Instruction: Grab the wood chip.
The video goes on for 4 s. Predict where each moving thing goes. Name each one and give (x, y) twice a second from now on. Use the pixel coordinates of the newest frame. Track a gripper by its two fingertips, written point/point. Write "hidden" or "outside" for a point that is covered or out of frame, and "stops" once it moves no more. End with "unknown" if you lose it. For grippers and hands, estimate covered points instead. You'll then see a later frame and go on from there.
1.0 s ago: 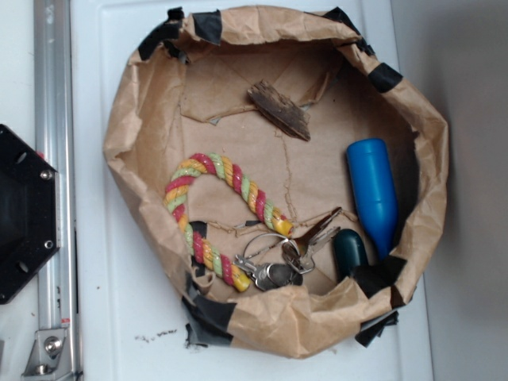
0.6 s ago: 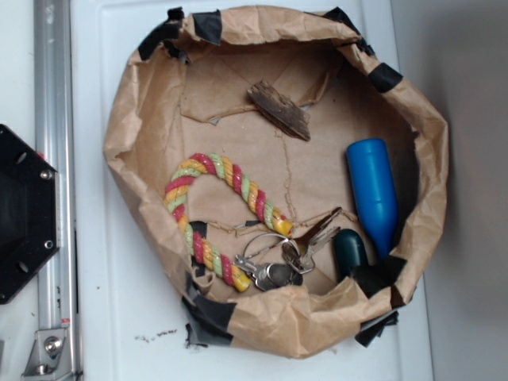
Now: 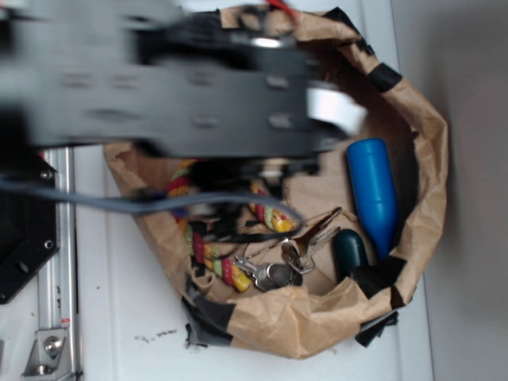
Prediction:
brown wood chip: hidden hidden hidden (279, 110) (279, 110) hidden hidden hidden (276, 151)
black robot gripper: (216, 198)/(237, 99) (253, 210)/(283, 124) (249, 165)/(294, 97) (247, 138)/(300, 82) (258, 133)/(303, 88) (262, 144)/(295, 103) (265, 157)/(293, 115) (267, 171)/(292, 128) (268, 179)/(292, 135)

